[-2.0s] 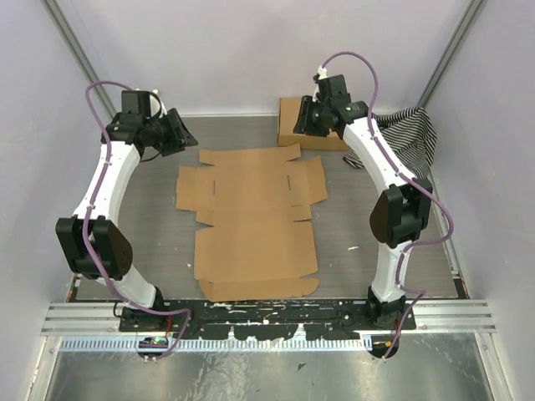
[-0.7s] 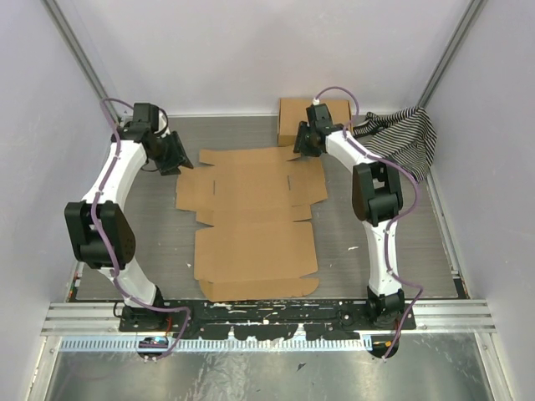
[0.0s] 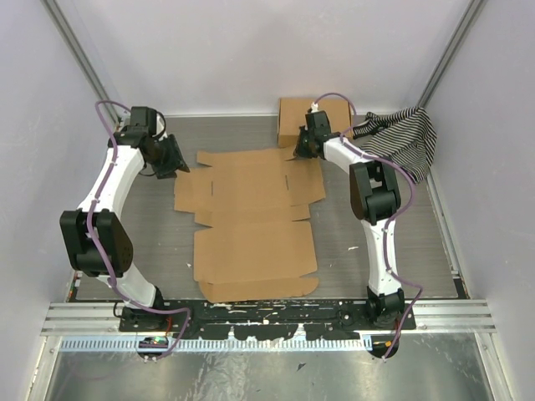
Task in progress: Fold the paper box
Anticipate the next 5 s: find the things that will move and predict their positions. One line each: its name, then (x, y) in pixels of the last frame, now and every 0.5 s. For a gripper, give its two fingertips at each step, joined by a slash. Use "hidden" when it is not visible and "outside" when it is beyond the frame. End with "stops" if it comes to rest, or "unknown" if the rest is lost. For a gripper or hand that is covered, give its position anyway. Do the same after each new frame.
brown cardboard box blank: (251, 222) (257, 238) (260, 244) stops
robot's left gripper: (176, 175)/(187, 170) (178, 170)/(188, 166) (193, 171)/(201, 167) (205, 168)/(213, 164) (225, 174)/(233, 172) (225, 180)/(232, 178) (225, 181)/(232, 179) (211, 162)/(219, 158) (193, 203)/(202, 199) (192, 242)/(202, 237) (198, 246)/(208, 242)
robot's right gripper: (295, 154)/(295, 154) (302, 163)/(302, 163) (302, 164)/(302, 164) (299, 166)/(299, 166) (292, 167)/(293, 167) (278, 175)/(287, 175) (270, 176)/(280, 174) (279, 163)/(294, 163) (308, 186)/(328, 188) (309, 232)/(328, 235) (306, 236)/(324, 240)

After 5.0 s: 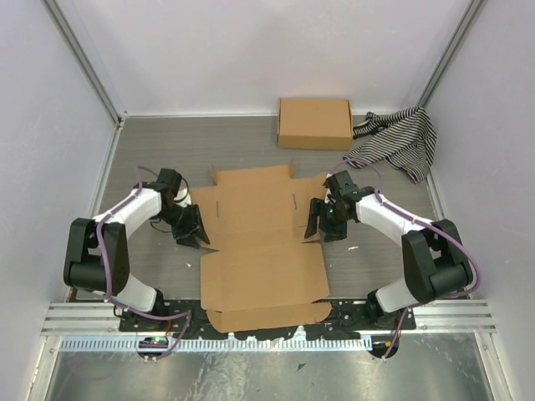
brown cardboard box blank: (261, 247) (260, 246) (259, 233) (257, 231) (256, 231) (256, 231) (256, 231) (257, 231) (257, 230) (258, 218) (259, 207)
robot's left gripper: (199, 246)/(208, 242) (208, 241)/(208, 241) (211, 223)/(211, 223) (215, 218)/(218, 217) (227, 221)/(230, 220) (222, 223)/(229, 221) (207, 160)/(213, 159) (202, 171)/(208, 169) (208, 165)/(209, 165) (210, 151)/(210, 151) (211, 133)/(211, 133)
robot's right gripper: (306, 236)/(324, 240) (307, 234)/(317, 237) (297, 211)/(305, 212) (278, 218)/(289, 218) (275, 220)/(287, 220) (272, 220)/(286, 220) (278, 206)/(294, 206) (299, 174)/(317, 174) (312, 176)/(330, 178) (313, 163)/(331, 164) (312, 144)/(330, 144)

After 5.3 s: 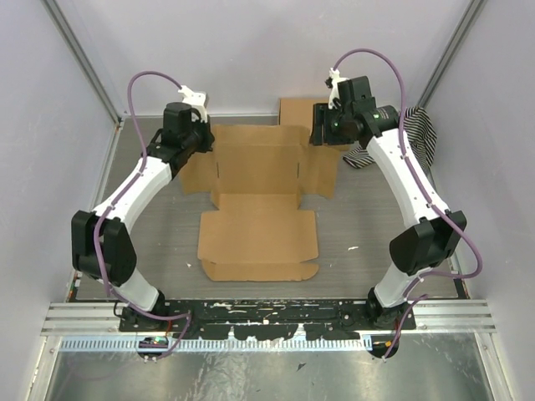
brown cardboard box blank: (259, 199) (258, 195) (258, 194) (258, 194) (260, 201) (258, 186) (259, 182) (259, 183) (259, 185) (256, 188) (254, 191)
robot's left gripper: (212, 137)/(212, 137) (215, 131)/(215, 131) (217, 129)/(217, 129) (219, 130)/(219, 130) (214, 128)/(221, 129) (200, 111)/(213, 112) (203, 132)/(209, 132) (208, 140)/(213, 140) (210, 134)/(215, 134) (214, 139)/(214, 139) (211, 154)/(211, 154)
robot's right gripper: (312, 141)/(330, 140) (310, 131)/(327, 131) (314, 133)/(325, 134) (309, 135)/(314, 136) (313, 143)/(313, 143) (305, 130)/(305, 130) (311, 136)/(312, 136) (309, 135)/(310, 135) (307, 138)/(307, 138) (303, 138)/(305, 138) (306, 130)/(322, 131)

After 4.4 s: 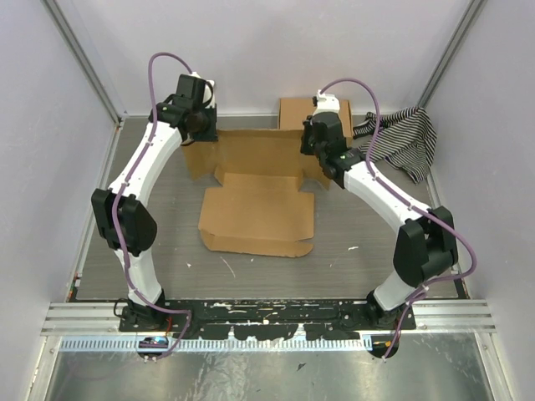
robot's left gripper: (214, 139)/(214, 139) (212, 153)/(212, 153) (207, 157)/(207, 157) (207, 155)/(207, 155) (211, 147)/(211, 147) stops
robot's right gripper: (304, 138)/(305, 138) (303, 132)/(318, 133) (334, 136)/(346, 137) (320, 153)/(330, 152) (313, 154)/(321, 153) (306, 156)/(314, 154) (295, 163)/(307, 158) (284, 158)/(296, 151) (286, 150)/(294, 147) (292, 146)/(294, 146) (294, 146)/(295, 146)

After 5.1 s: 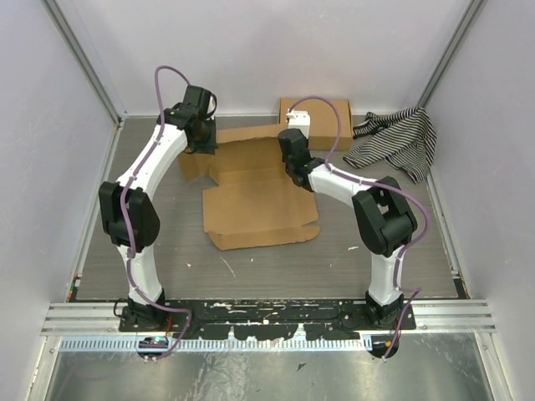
brown cardboard box blank: (254, 185) (260, 192) (275, 207) (273, 210) (274, 213) (274, 214) (268, 215) (268, 217) (264, 220) (259, 218) (252, 222)
robot's left gripper: (212, 152)/(212, 152) (179, 138)/(193, 136) (169, 163)/(178, 159) (201, 165)/(209, 163) (206, 177)/(214, 176) (212, 178)/(219, 178) (214, 176)/(222, 176) (217, 179)/(226, 179) (216, 178)/(226, 180) (215, 182)/(227, 183) (208, 178)/(208, 178)
robot's right gripper: (295, 148)/(297, 148) (302, 158)/(304, 158) (317, 166)/(319, 166) (314, 168)/(316, 168) (310, 166)/(312, 166) (307, 168)/(309, 167) (305, 169)/(306, 169) (305, 171)/(307, 171) (303, 172)/(304, 172) (302, 174)/(303, 173) (298, 178)/(300, 178)

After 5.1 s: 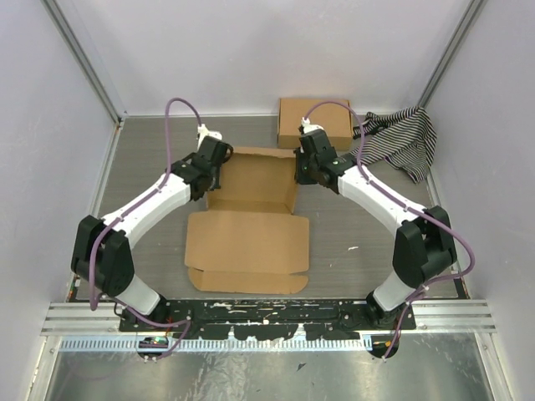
robot's left gripper: (205, 180)/(205, 180) (200, 183)/(202, 183) (194, 190)/(205, 190) (194, 191)/(207, 191) (185, 187)/(199, 186) (209, 179)/(219, 178) (210, 192)/(220, 192) (210, 193)/(210, 193) (191, 188)/(214, 191) (181, 185)/(205, 184) (174, 194)/(197, 192)
robot's right gripper: (298, 177)/(300, 177) (295, 176)/(297, 176) (295, 180)/(297, 180) (291, 172)/(302, 173) (290, 171)/(301, 171) (285, 176)/(296, 176) (291, 185)/(295, 185) (290, 189)/(294, 188) (290, 185)/(297, 185) (288, 156)/(295, 156) (293, 167)/(295, 167)

